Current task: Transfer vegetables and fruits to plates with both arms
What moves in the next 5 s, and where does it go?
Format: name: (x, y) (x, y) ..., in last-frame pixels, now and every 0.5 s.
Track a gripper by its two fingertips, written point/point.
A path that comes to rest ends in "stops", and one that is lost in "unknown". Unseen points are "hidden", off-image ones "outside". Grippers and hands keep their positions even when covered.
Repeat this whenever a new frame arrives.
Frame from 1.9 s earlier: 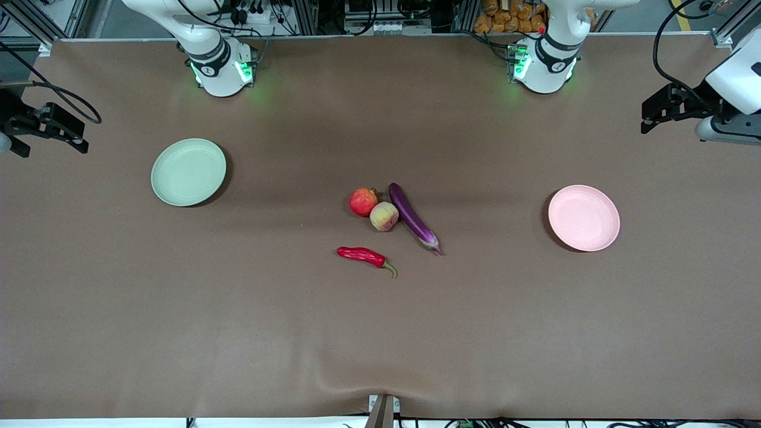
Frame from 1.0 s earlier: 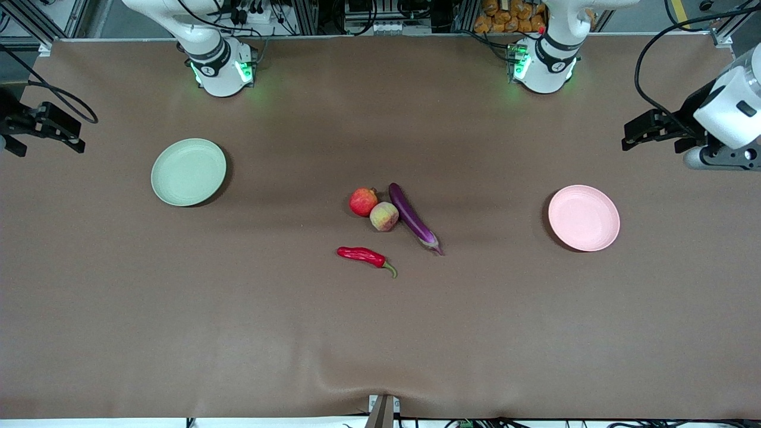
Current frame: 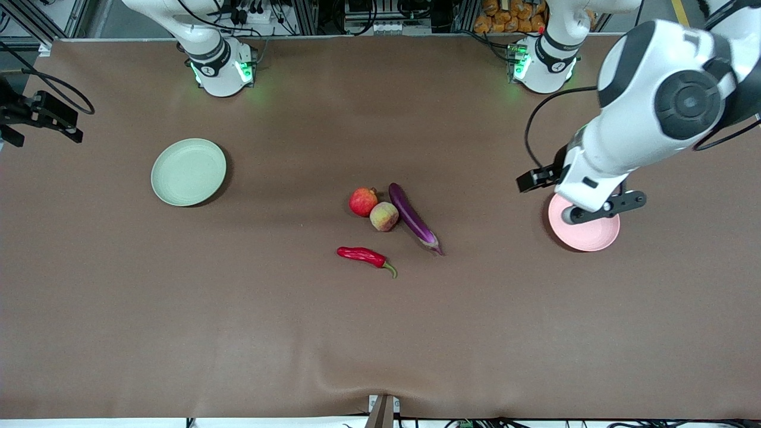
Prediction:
purple eggplant: (414, 219) (414, 219) (414, 219) (414, 219) (414, 219) (414, 219) (413, 221) (434, 205) (519, 200) (614, 197) (617, 195)
robot's left gripper: (525, 189)/(566, 177) (486, 220)/(520, 203) (455, 231)/(481, 208) (426, 230)/(448, 207) (419, 231)/(439, 209) (414, 241)/(432, 217) (417, 237)/(425, 225) (435, 221)/(443, 211) (503, 211)/(510, 199) (629, 219)/(636, 206) (630, 213)/(639, 203)
robot's right gripper: (25, 143)/(80, 139) (21, 140)/(76, 136) (20, 140)/(75, 136) (18, 140)/(73, 136) (16, 139)/(71, 136) (16, 139)/(71, 136) (21, 143)/(75, 140) (33, 142)/(86, 138) (100, 155)/(149, 144) (202, 178)/(243, 157) (280, 212)/(313, 196)

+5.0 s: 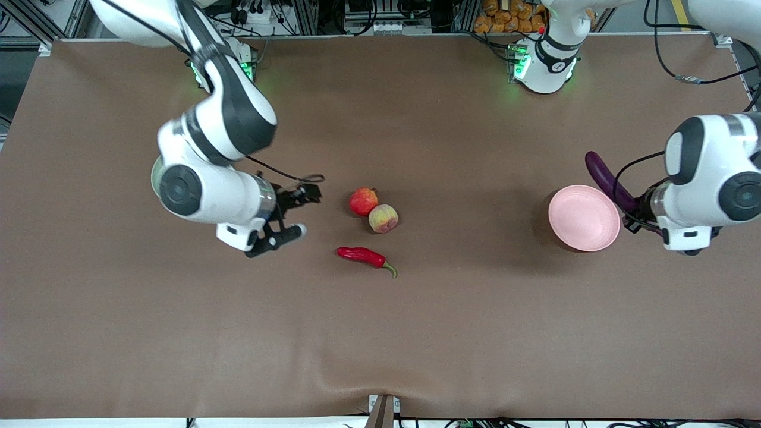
purple eggplant: (617, 195) (601, 193) (610, 199) (609, 208) (605, 212) (602, 214) (599, 215) (596, 216) hidden (596, 216) (596, 216)
red pomegranate: (364, 202) (364, 202) (364, 202) (364, 202) (364, 202) (338, 197) (264, 181) (190, 166) (173, 163) (174, 168) (173, 173)
robot's left gripper: (628, 213)/(637, 203) (606, 208)/(615, 199) (610, 214)/(620, 207) (611, 226)/(622, 219) (608, 228)/(619, 222) (601, 233)/(616, 225) (595, 240)/(625, 224) (591, 248)/(621, 230) (550, 254)/(580, 232) (464, 274)/(488, 248) (383, 278)/(404, 255)
robot's right gripper: (284, 214)/(316, 198) (328, 217)/(359, 211) (341, 214)/(371, 204) (345, 208)/(373, 196) (351, 206)/(376, 193) (342, 200)/(366, 189) (274, 182)/(301, 169) (177, 170)/(200, 158) (162, 166)/(184, 154) (159, 173)/(180, 162) (161, 175)/(183, 163)

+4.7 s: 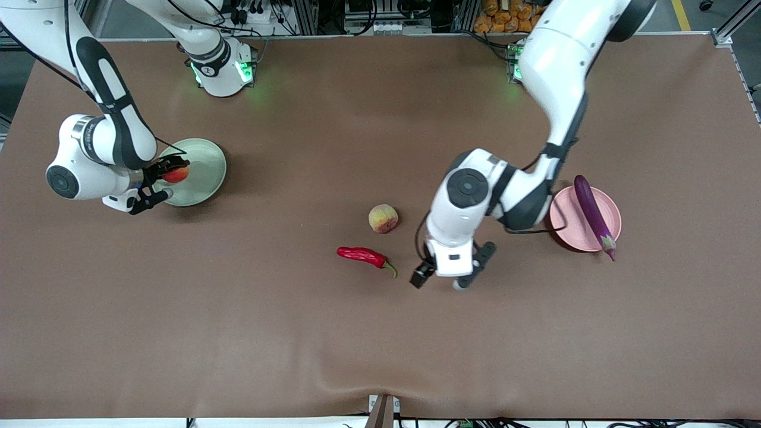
yellow-pink peach: (383, 219) hidden hidden hidden (383, 219) (383, 219) (384, 219) (382, 220) (370, 220) (358, 220) (328, 214)
red chili pepper: (366, 258) (366, 258) (366, 258) (370, 262) (394, 287) (475, 306) (578, 300) (594, 264) hidden hidden hidden
robot's left gripper: (417, 284)/(438, 258) (368, 272)/(387, 250) (367, 271)/(384, 250) (371, 269)/(382, 255) (384, 289)/(390, 280) (504, 323)/(506, 310) (604, 316)/(603, 301) (612, 266)/(621, 254) (602, 235)/(617, 231) (587, 240)/(600, 239) (577, 240)/(590, 240)
robot's right gripper: (162, 174)/(182, 164) (157, 177)/(181, 164) (156, 193)/(181, 177) (173, 192)/(197, 176) (223, 179)/(254, 170) (299, 174)/(330, 184) (332, 181)/(357, 200) (368, 205)/(387, 226) (371, 205)/(390, 226) (379, 208)/(394, 223) (315, 207)/(335, 218)

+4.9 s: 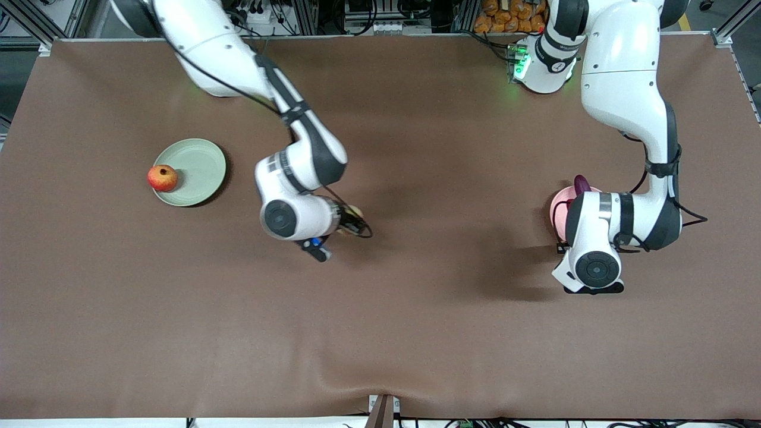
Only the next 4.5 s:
yellow-pink peach: (348, 220) (266, 196) (199, 176) stops
robot's left gripper: (579, 242)/(592, 241) (572, 244)/(585, 242) (576, 245)/(589, 243) (574, 237)/(587, 235) (565, 239)/(599, 235) (583, 240)/(623, 235) (608, 216)/(653, 211) (633, 176)/(684, 170) (642, 146)/(694, 143) (637, 141)/(690, 142)
robot's right gripper: (341, 208)/(360, 221) (217, 192)/(242, 197) (188, 171)/(211, 171) (185, 175)/(207, 172) (179, 175)/(209, 171) (158, 204)/(195, 198) (108, 217)/(154, 207) (51, 154)/(104, 147) (87, 142)/(137, 141) (66, 141)/(119, 142)

